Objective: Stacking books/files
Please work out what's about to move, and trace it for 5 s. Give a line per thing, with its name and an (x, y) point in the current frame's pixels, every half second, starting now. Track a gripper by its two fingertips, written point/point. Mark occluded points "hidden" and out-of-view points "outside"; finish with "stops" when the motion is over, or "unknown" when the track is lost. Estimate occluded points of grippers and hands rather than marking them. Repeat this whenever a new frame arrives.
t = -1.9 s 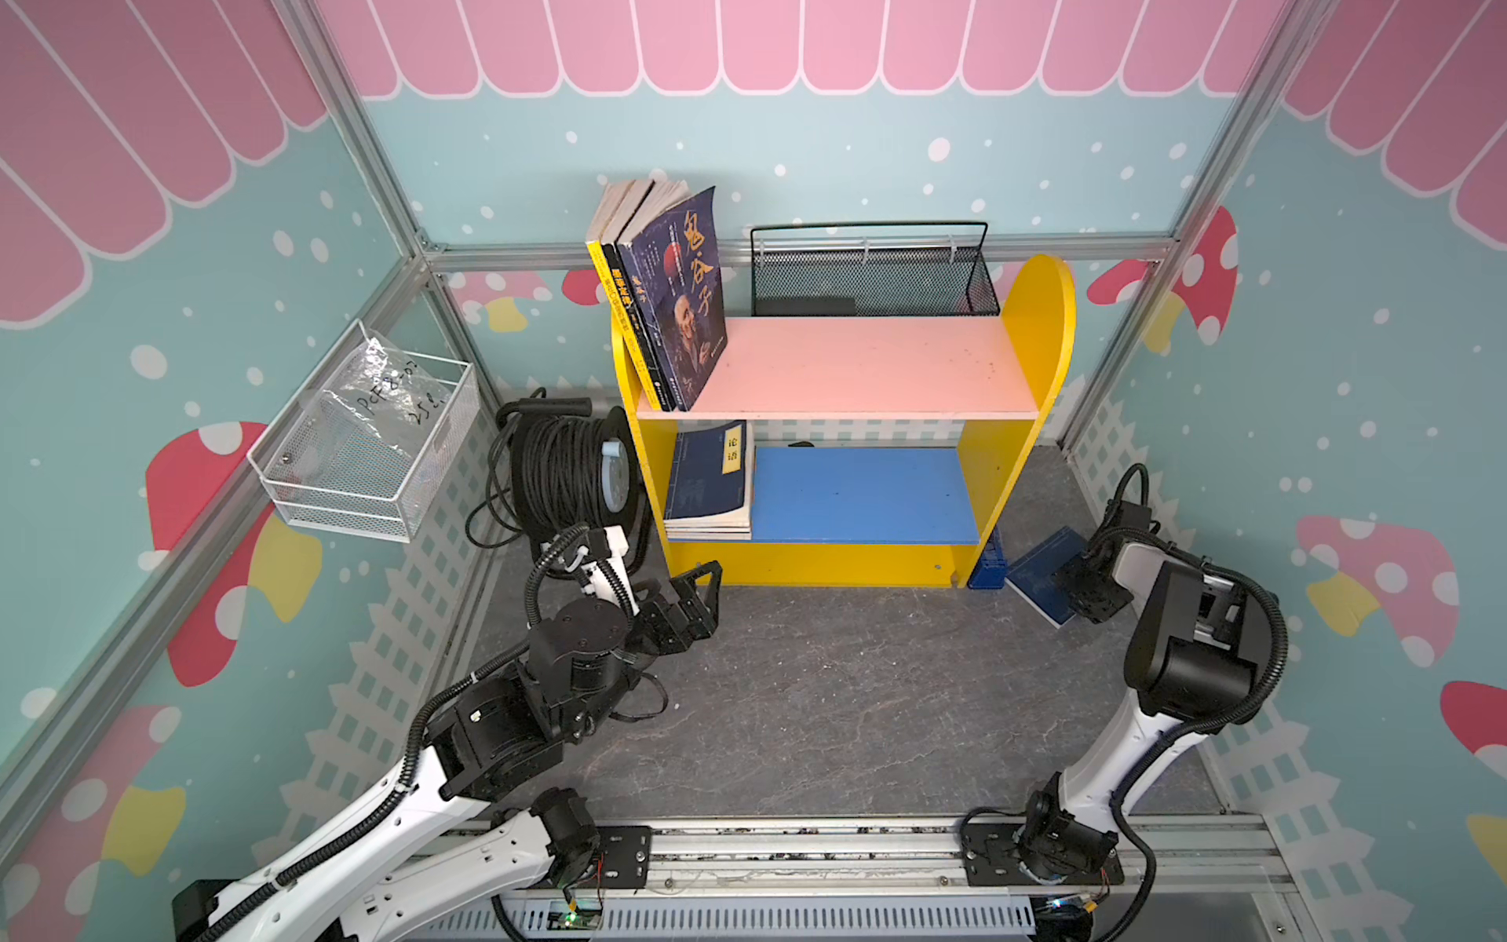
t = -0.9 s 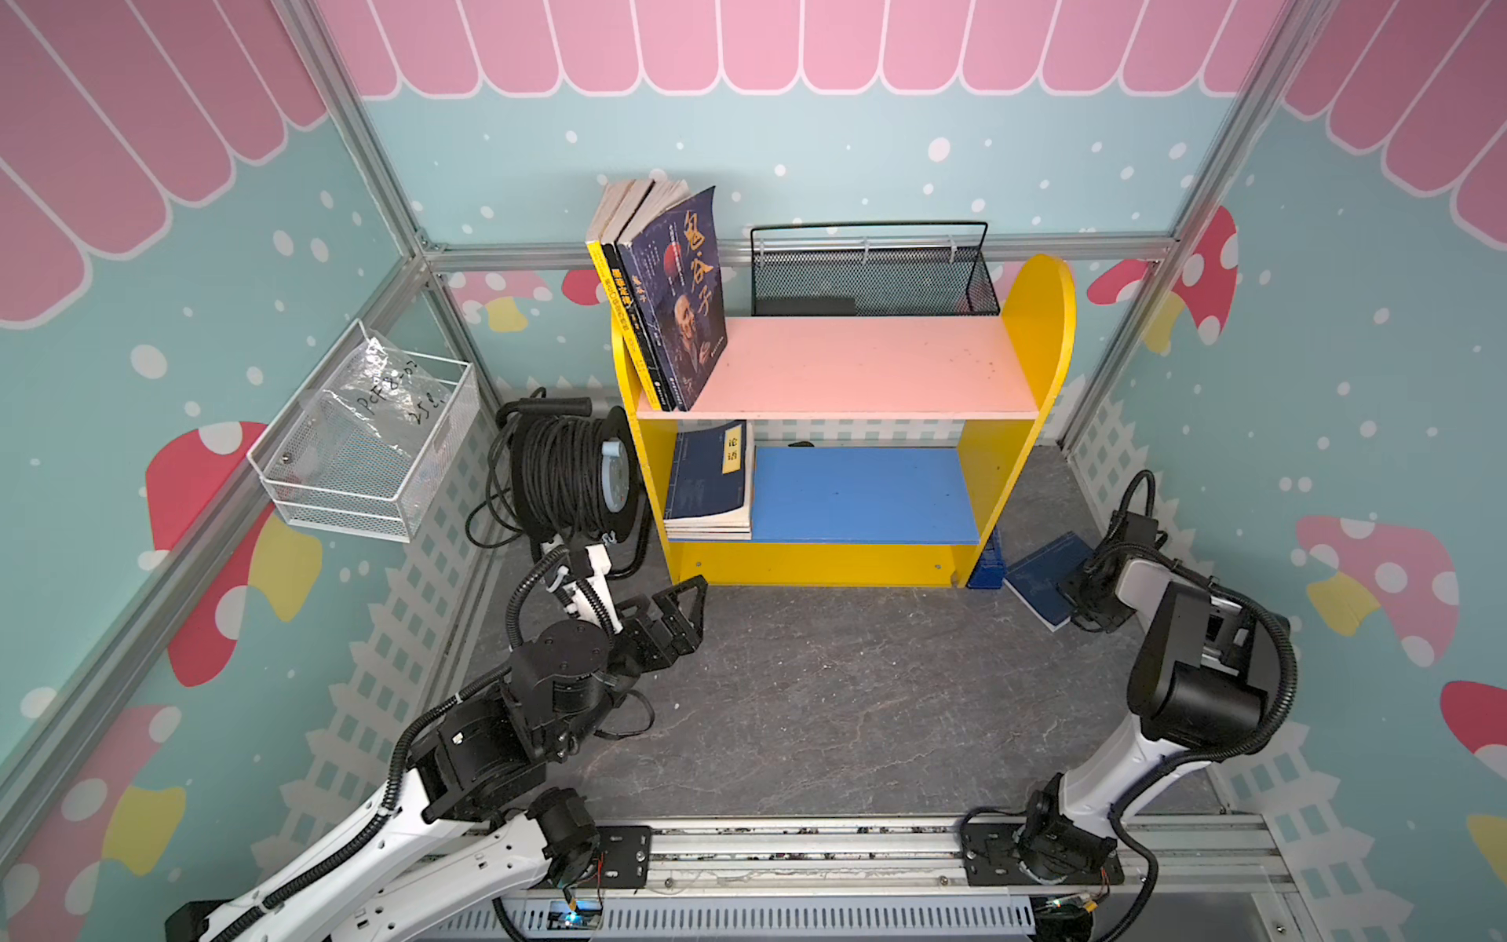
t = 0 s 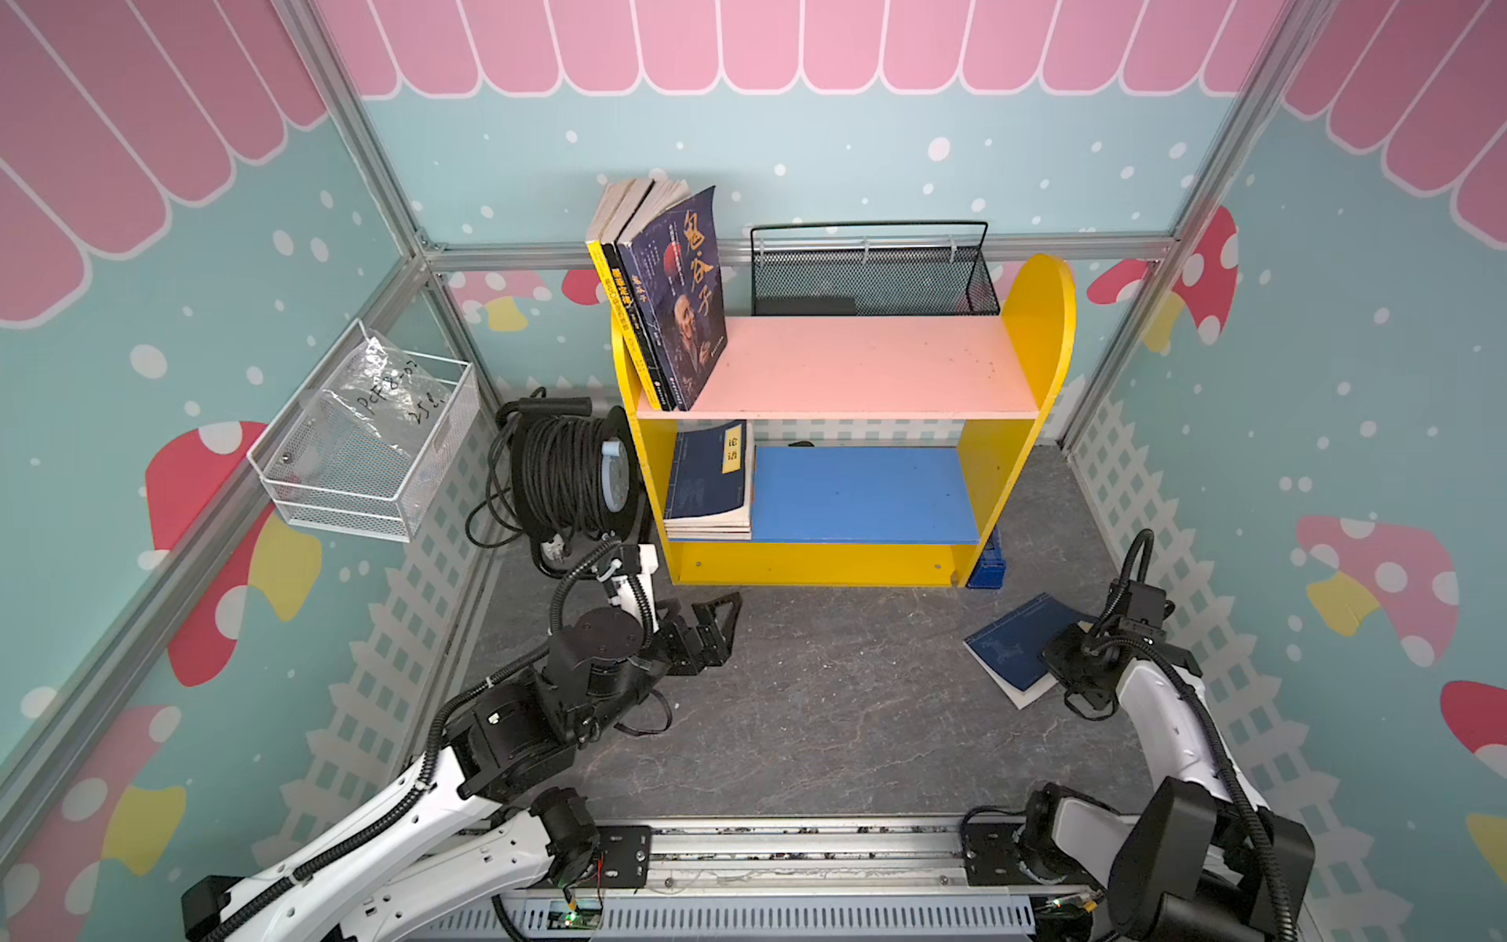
dark blue book with yellow label: (1029, 648) (954, 652) (876, 663) (829, 652) (824, 649) (825, 646) (830, 638) (811, 566) (790, 524) (791, 507) (794, 493)
robot's left gripper: (681, 603)/(739, 599) (740, 619)/(795, 626) (766, 654)/(820, 657) (769, 683)/(823, 682) (790, 677)/(838, 673) (803, 673)/(826, 669) (816, 663)/(820, 663) (800, 610)/(804, 610) (778, 564)/(781, 564) (770, 555)/(773, 554) (782, 536)/(785, 534)
robot's right gripper: (1052, 664)/(1053, 665) (983, 668)/(984, 669) (900, 689)/(902, 690) (862, 669)/(863, 670) (858, 665)/(859, 665) (853, 661)/(854, 661) (848, 660)/(862, 663) (855, 588)/(885, 602) (842, 560)/(856, 564) (843, 554)/(857, 560) (826, 567)/(828, 571)

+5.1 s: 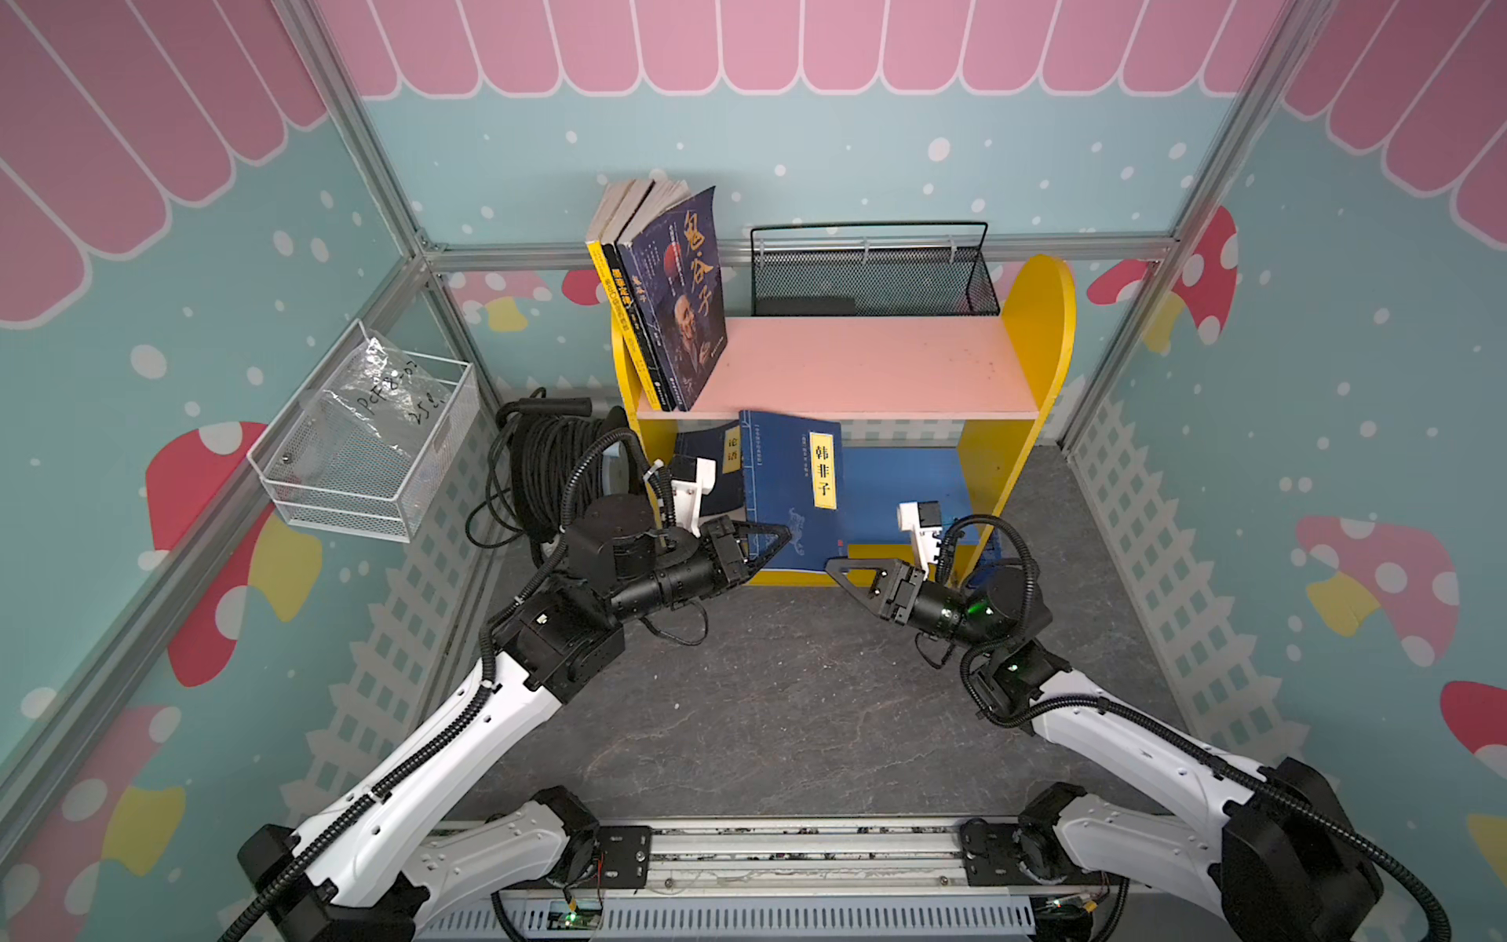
dark blue book with yellow label: (794, 490) (799, 488) (804, 487) (807, 497) (825, 524) (791, 498) (748, 468) (722, 473) (710, 471) stops
robot's left gripper: (785, 536)/(788, 535) (791, 535)/(792, 534) (793, 535)/(795, 533) (783, 544)/(800, 533) (696, 534)/(737, 511) (625, 536)/(678, 511) (598, 551)/(653, 525) (586, 559)/(641, 532) (582, 574)/(635, 547) stops
robot's right gripper: (828, 563)/(827, 566) (839, 559)/(834, 559) (846, 556)/(842, 557) (844, 559)/(843, 559) (850, 565)/(850, 566) (823, 512)/(824, 513) (763, 493)/(764, 494) (746, 507)/(747, 508) (733, 501)/(735, 502) stops

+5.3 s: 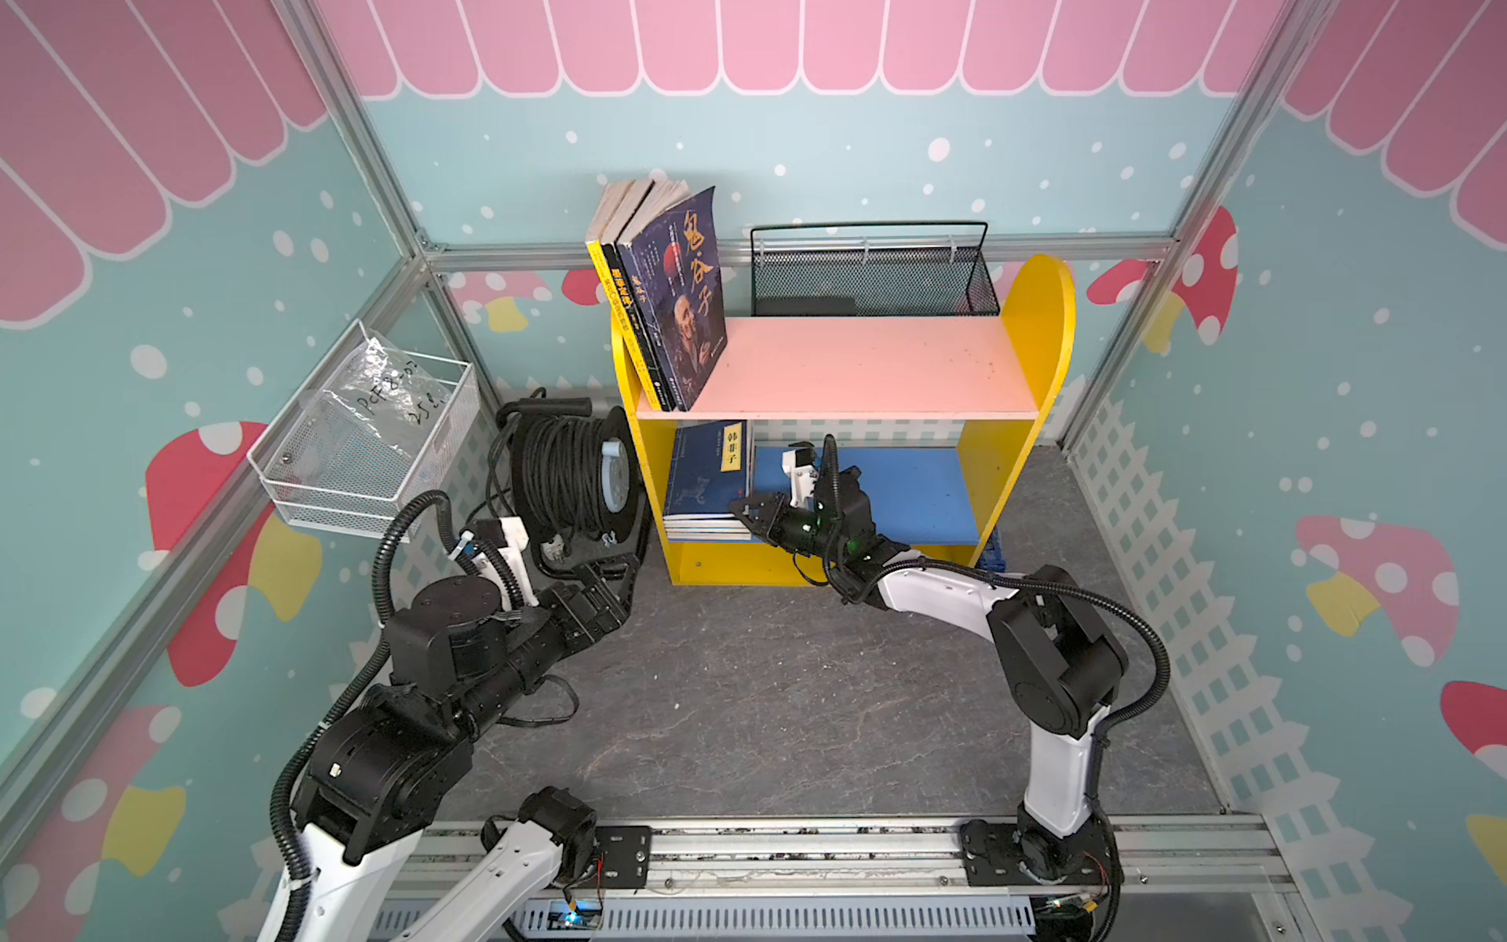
robot's left gripper: (581, 588)/(635, 559) (582, 593)/(635, 564) (584, 590)/(637, 561) (592, 584)/(645, 556) (598, 576)/(655, 550) (578, 574)/(645, 555) (535, 606)/(598, 584) (550, 589)/(609, 570) (558, 561)/(617, 547) stops
robot's right gripper: (731, 505)/(734, 507) (724, 503)/(733, 508) (723, 498)/(740, 507) (721, 493)/(748, 508) (748, 511)/(788, 527) (864, 518)/(922, 526) (956, 537)/(1025, 548) (980, 566)/(1049, 575) (1001, 591)/(1064, 601) (972, 561)/(1032, 557) (968, 564)/(1028, 559)

